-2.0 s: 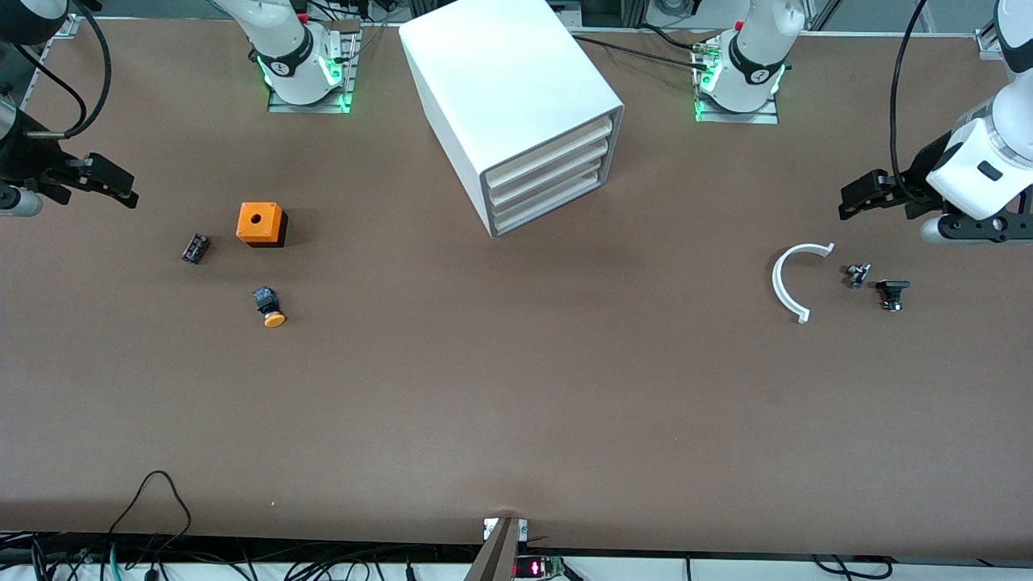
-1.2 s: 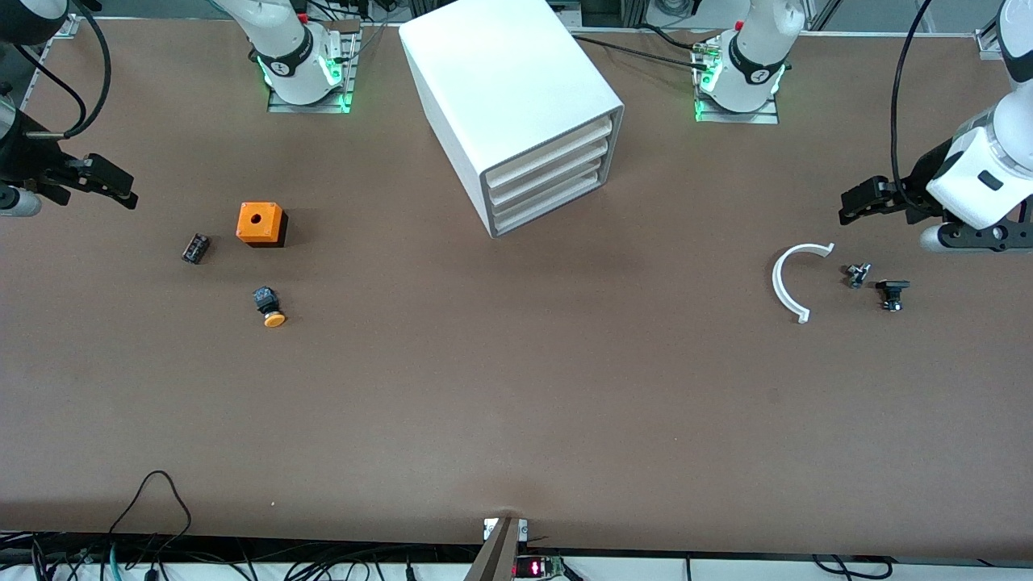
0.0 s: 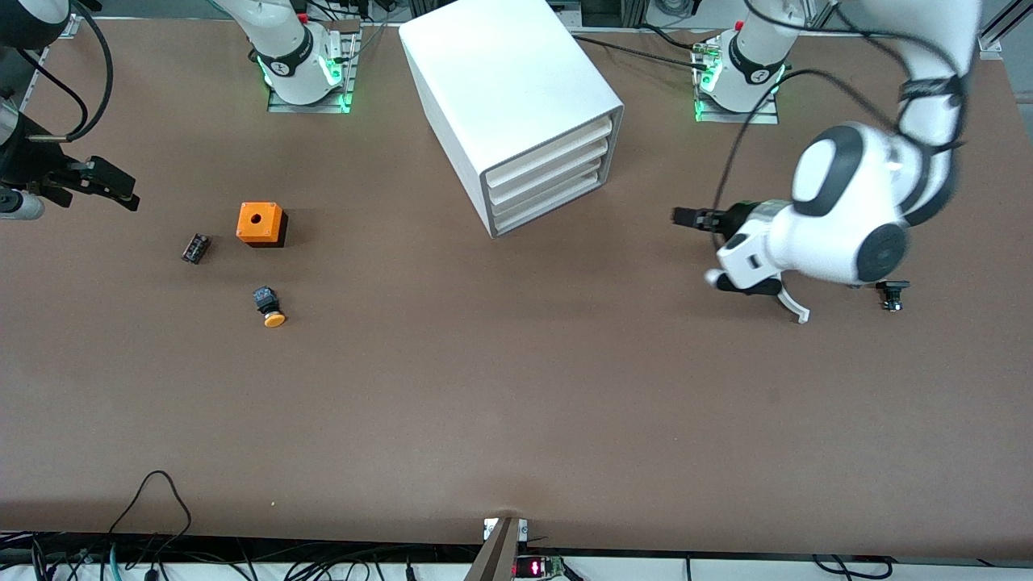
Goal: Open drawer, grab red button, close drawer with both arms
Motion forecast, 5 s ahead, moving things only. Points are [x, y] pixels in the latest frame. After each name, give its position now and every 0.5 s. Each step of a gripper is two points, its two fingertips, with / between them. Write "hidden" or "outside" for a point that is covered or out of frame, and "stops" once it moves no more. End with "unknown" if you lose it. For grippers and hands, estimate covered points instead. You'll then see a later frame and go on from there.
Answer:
white drawer: [521, 123] [521, 123] [521, 123] [537, 146] [573, 199] [577, 208] stops
robot's left gripper: [671, 213]/[712, 219] [587, 178]/[618, 187] [568, 159]/[595, 170] [562, 159]/[574, 165] [618, 229]/[629, 235] [624, 239]/[645, 251] [710, 264]/[750, 287] [829, 213]/[887, 236] [851, 208]/[918, 223] [873, 217]/[938, 228] [865, 218]/[931, 230]
robot's right gripper: [72, 202]/[134, 206] [109, 225]/[169, 225] [131, 239]/[190, 237] [144, 241]/[203, 238] [188, 250]/[244, 241] [263, 268]/[317, 252] [394, 273]/[442, 243] [509, 247]/[533, 202] [551, 245]/[551, 197] [551, 254]/[539, 211] [568, 254]/[554, 215]

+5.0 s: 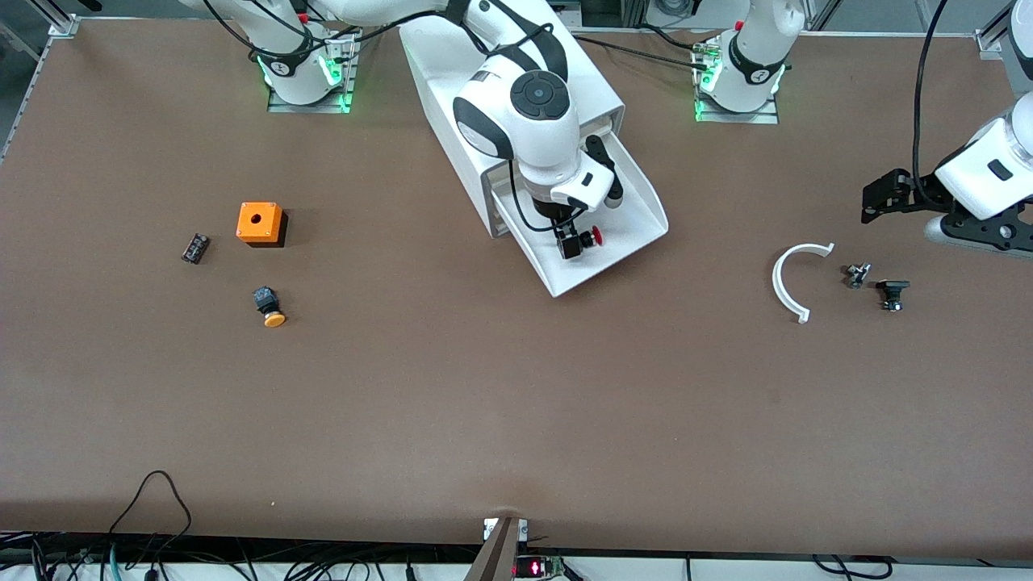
white drawer: [576, 210] [576, 210] [576, 210] [576, 210] [576, 210] [576, 210] [576, 209] [575, 208] [567, 195] [540, 154] [523, 126]
red push button: [579, 242] [579, 242] [579, 241] [579, 238] [583, 240] [559, 260] [466, 307] [389, 314] [332, 316] [324, 304] [320, 297]
robot's left gripper: [865, 218]/[931, 230] [866, 219]/[932, 230] [863, 223]/[929, 235] [867, 225]/[933, 237] [861, 232]/[926, 243] [846, 240]/[912, 254] [750, 265]/[804, 275] [649, 285]/[693, 279] [602, 257]/[643, 250] [568, 207]/[609, 203] [560, 184]/[601, 182]
robot's right gripper: [568, 254]/[554, 215] [569, 262]/[556, 223] [579, 254]/[567, 222] [577, 253]/[568, 229] [582, 250]/[577, 233] [559, 272]/[561, 253] [438, 325]/[453, 306] [351, 328]/[372, 318] [318, 306]/[338, 302] [309, 298]/[327, 295] [300, 299]/[333, 295]

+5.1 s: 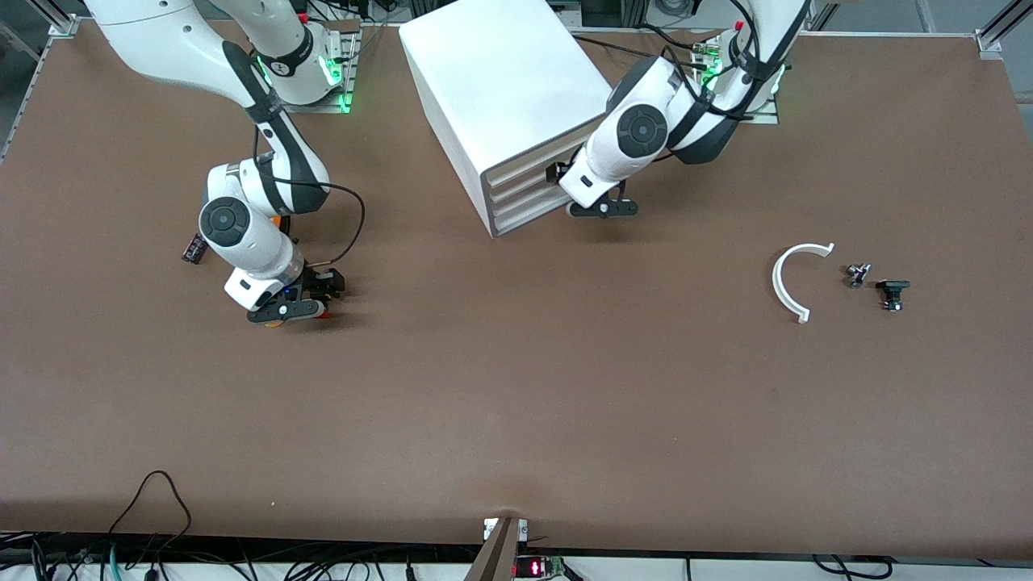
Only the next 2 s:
robot's left gripper: [557, 180]/[598, 179] [558, 179]/[599, 178] [630, 261]/[670, 252] [781, 249]/[831, 256] [848, 193]/[915, 204]
robot's right gripper: [296, 300]/[333, 295] [270, 299]/[316, 294] [240, 273]/[292, 270] [187, 246]/[245, 245] [84, 237]/[148, 243]

